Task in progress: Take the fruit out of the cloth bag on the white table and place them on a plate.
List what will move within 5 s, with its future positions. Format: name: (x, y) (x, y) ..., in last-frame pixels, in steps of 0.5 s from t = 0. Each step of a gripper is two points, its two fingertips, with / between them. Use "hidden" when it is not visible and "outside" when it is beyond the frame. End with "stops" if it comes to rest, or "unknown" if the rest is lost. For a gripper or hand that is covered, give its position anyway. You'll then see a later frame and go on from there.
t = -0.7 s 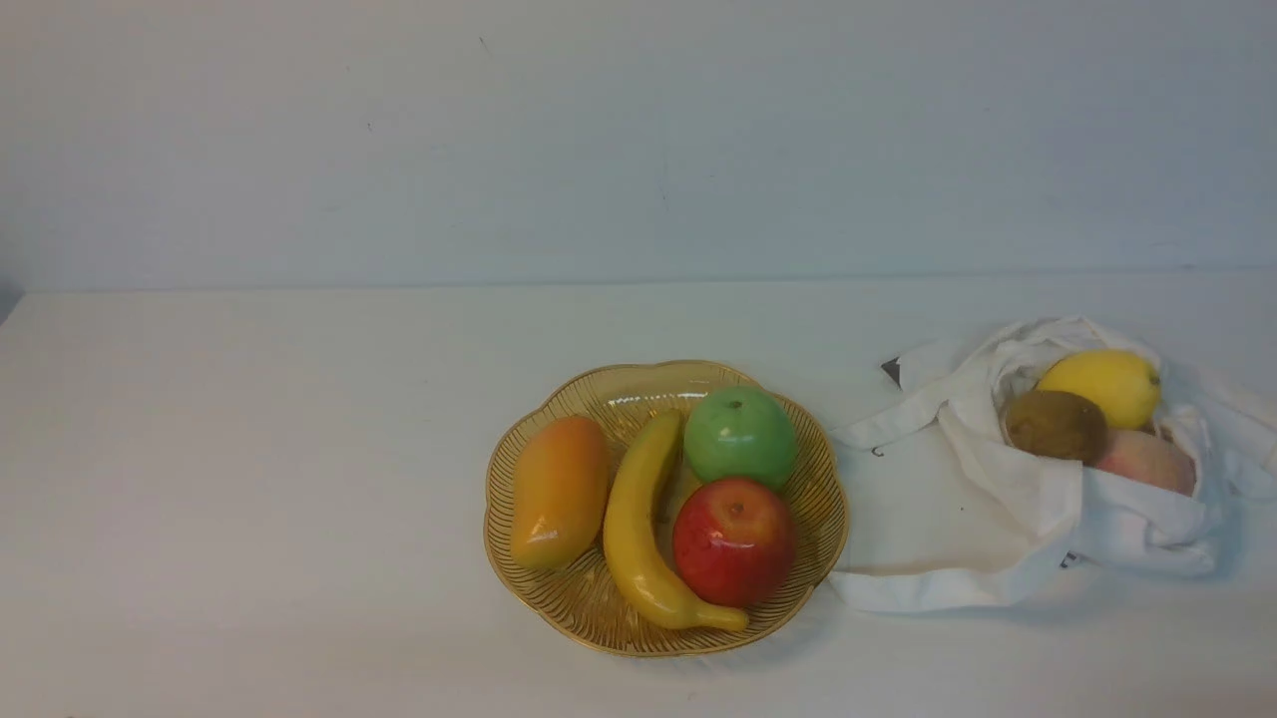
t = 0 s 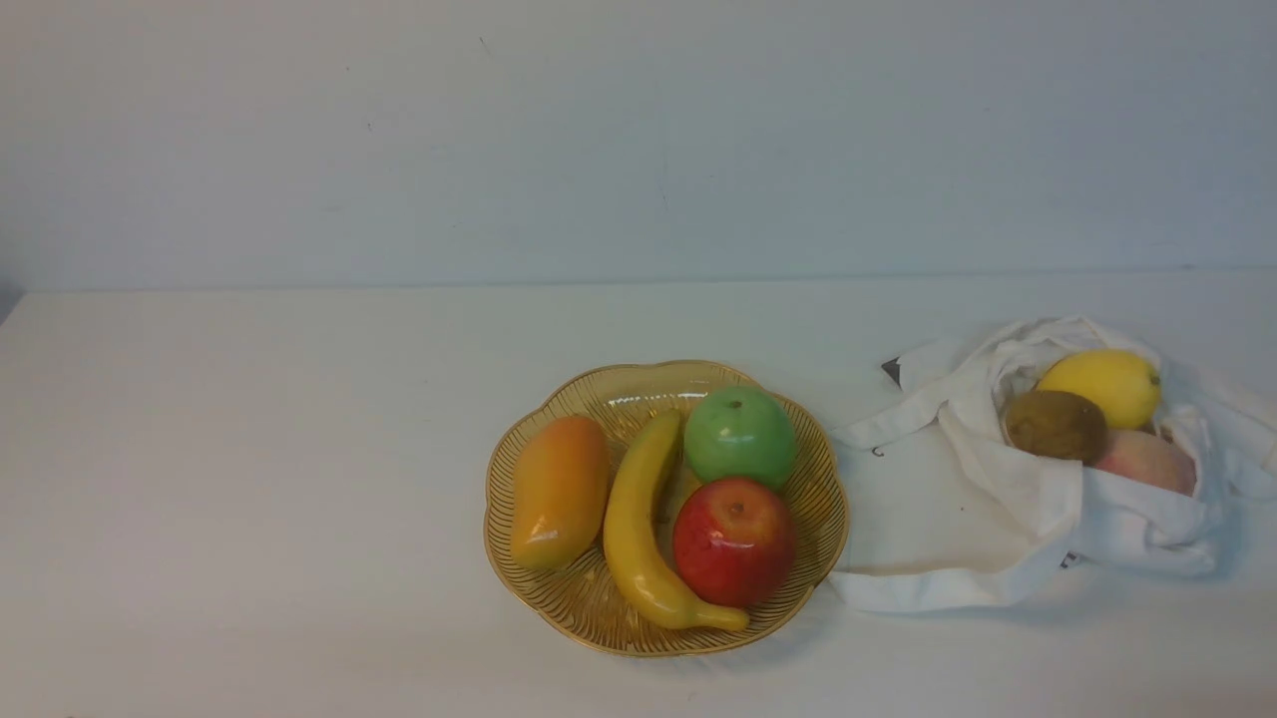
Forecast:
brown kiwi: (1056, 427) (1056, 427) (1056, 427) (1056, 427) (1056, 427) (1056, 427) (1056, 425) (996, 417) (849, 404) (707, 393) (675, 428)
robot's right gripper: outside outside outside outside (1226, 363)/(1227, 363) (1090, 371)/(1127, 368) (1027, 403)/(1121, 395) (1033, 422)/(1090, 418) (1041, 298)/(1102, 295) (692, 398)/(740, 365) (656, 439)/(705, 412)

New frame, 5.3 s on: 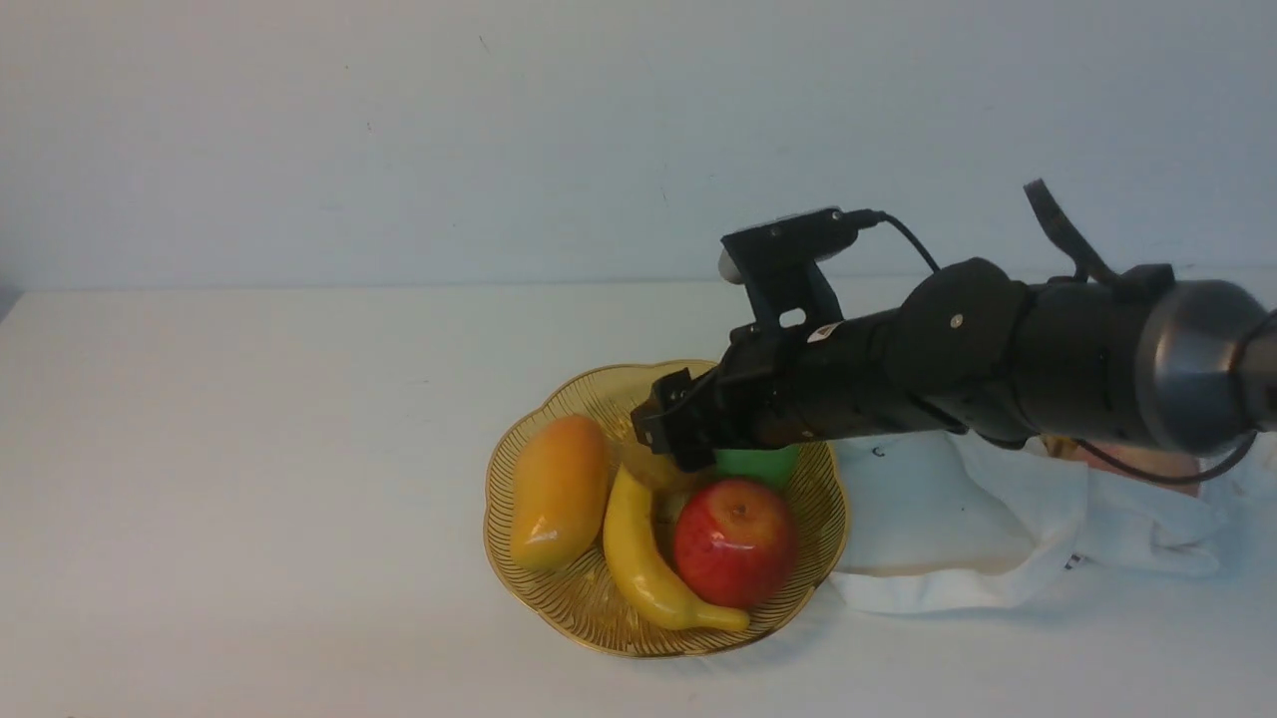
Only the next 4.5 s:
robot's right gripper: (646, 424)/(714, 396) (703, 346)/(758, 321) outside outside outside outside outside stops

